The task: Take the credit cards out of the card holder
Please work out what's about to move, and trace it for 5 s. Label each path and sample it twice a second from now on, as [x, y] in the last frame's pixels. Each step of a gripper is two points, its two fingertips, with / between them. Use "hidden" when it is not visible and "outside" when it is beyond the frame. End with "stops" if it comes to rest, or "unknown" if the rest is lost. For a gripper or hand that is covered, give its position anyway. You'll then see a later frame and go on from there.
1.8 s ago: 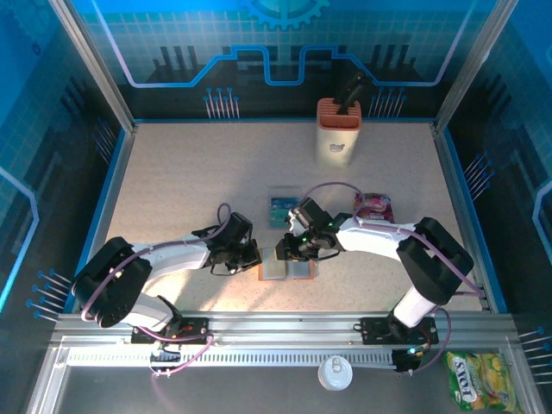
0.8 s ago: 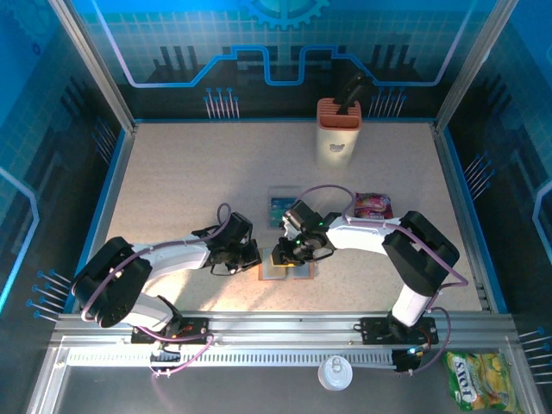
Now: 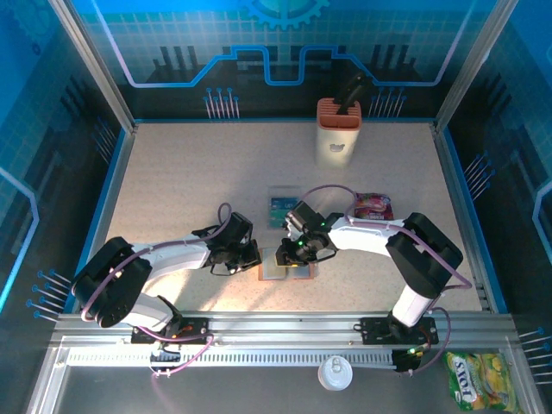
robot's left gripper: [258, 263]/[258, 263] [259, 261]/[259, 261] [260, 266]/[260, 266] [259, 268]/[259, 267] [259, 266]/[259, 266] [266, 255]/[269, 253] [270, 260]/[276, 257] [274, 259]/[278, 257] [277, 256]/[281, 254] [287, 253]/[291, 251] [297, 259]/[302, 256]
robot's right gripper: [279, 264]/[286, 264] [279, 262]/[285, 262] [275, 263]/[281, 264] [278, 264]/[284, 265] [283, 264]/[288, 264] [283, 264]/[288, 265] [284, 264]/[289, 265] [284, 263]/[289, 264] [284, 258]/[289, 259] [298, 247]/[303, 249] [307, 243]/[312, 245]

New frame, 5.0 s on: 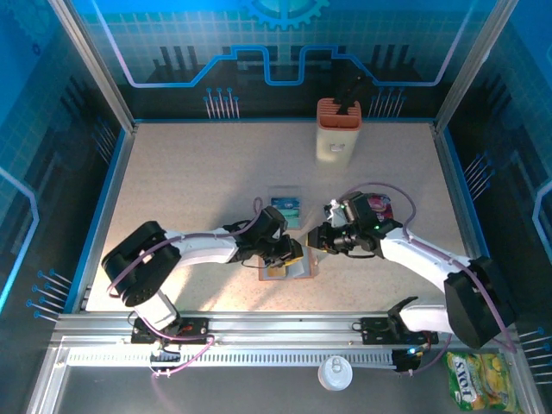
robot's left gripper: [297, 259]/[302, 256] [303, 256]/[311, 252] [291, 251]/[298, 247] [274, 252]/[280, 248] [272, 251]/[279, 247] [270, 253]/[276, 249] [267, 262]/[267, 262] [266, 263]/[267, 263] [265, 259]/[265, 259] [266, 262]/[266, 262] [266, 265]/[266, 265]
robot's right gripper: [307, 243]/[311, 245] [312, 244]/[317, 246] [307, 249]/[312, 250] [287, 256]/[292, 257] [298, 266]/[304, 266] [291, 261]/[297, 262] [283, 258]/[288, 259] stops

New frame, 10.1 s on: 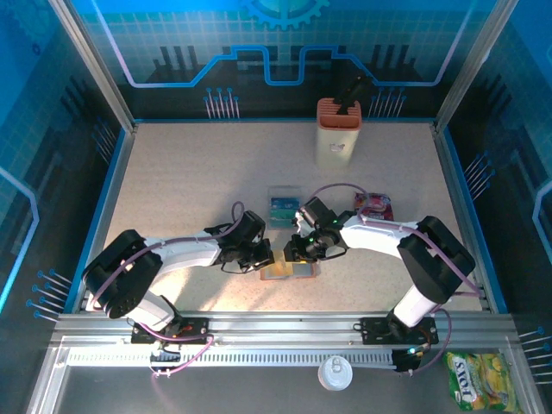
yellow credit card: [282, 261] [282, 261] [282, 262] [281, 262] [283, 261] [288, 260] [294, 258] [296, 257] [294, 257] [292, 258] [292, 250]
robot's right gripper: [286, 260]/[293, 261] [289, 262]/[295, 263] [286, 262]/[292, 263] [288, 262]/[291, 263] [292, 261]/[293, 261] [301, 261]/[302, 261] [304, 261]/[305, 261] [301, 257]/[301, 257] [296, 256]/[299, 257] [296, 253]/[296, 253] [295, 255]/[295, 255]

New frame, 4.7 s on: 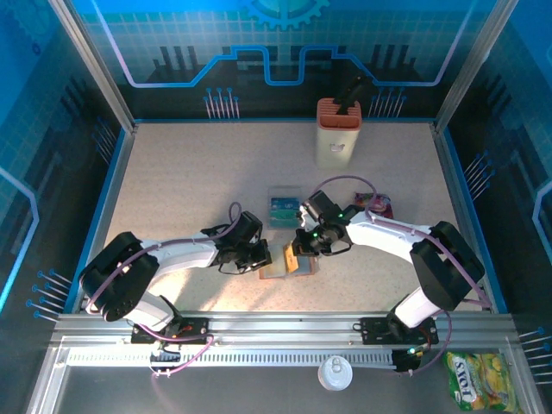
yellow credit card: [291, 258] [294, 245] [296, 232] [294, 214] [288, 191] [288, 185] [288, 190] [286, 195] [285, 197] [286, 192] [286, 191]
robot's left gripper: [268, 263]/[269, 263] [266, 262]/[267, 262] [262, 261]/[263, 261] [260, 258]/[261, 258] [255, 253]/[257, 253] [248, 259]/[250, 258] stops
robot's right gripper: [295, 254]/[295, 254] [295, 253]/[295, 253] [301, 236]/[301, 236] [298, 212]/[298, 212] [290, 183]/[291, 182] [291, 182]/[291, 182] [291, 188]/[291, 188] [287, 193]/[287, 193] [286, 195]/[286, 195] [287, 191]/[287, 191] [289, 182]/[289, 181]

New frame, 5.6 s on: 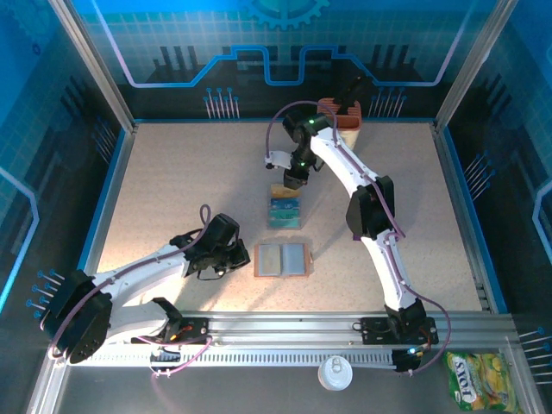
robot's left gripper: [245, 261]/[247, 260] [245, 261]/[246, 261] [244, 263]/[245, 263] [245, 263]/[246, 262] [250, 262]/[251, 261] [255, 263]/[255, 263] stops
robot's right gripper: [288, 189]/[288, 185] [285, 180]/[287, 175] [286, 186]/[288, 181] [287, 180]/[289, 174] [283, 198]/[287, 193] [282, 229]/[286, 227] [279, 251]/[285, 250] [273, 260]/[281, 260] stops

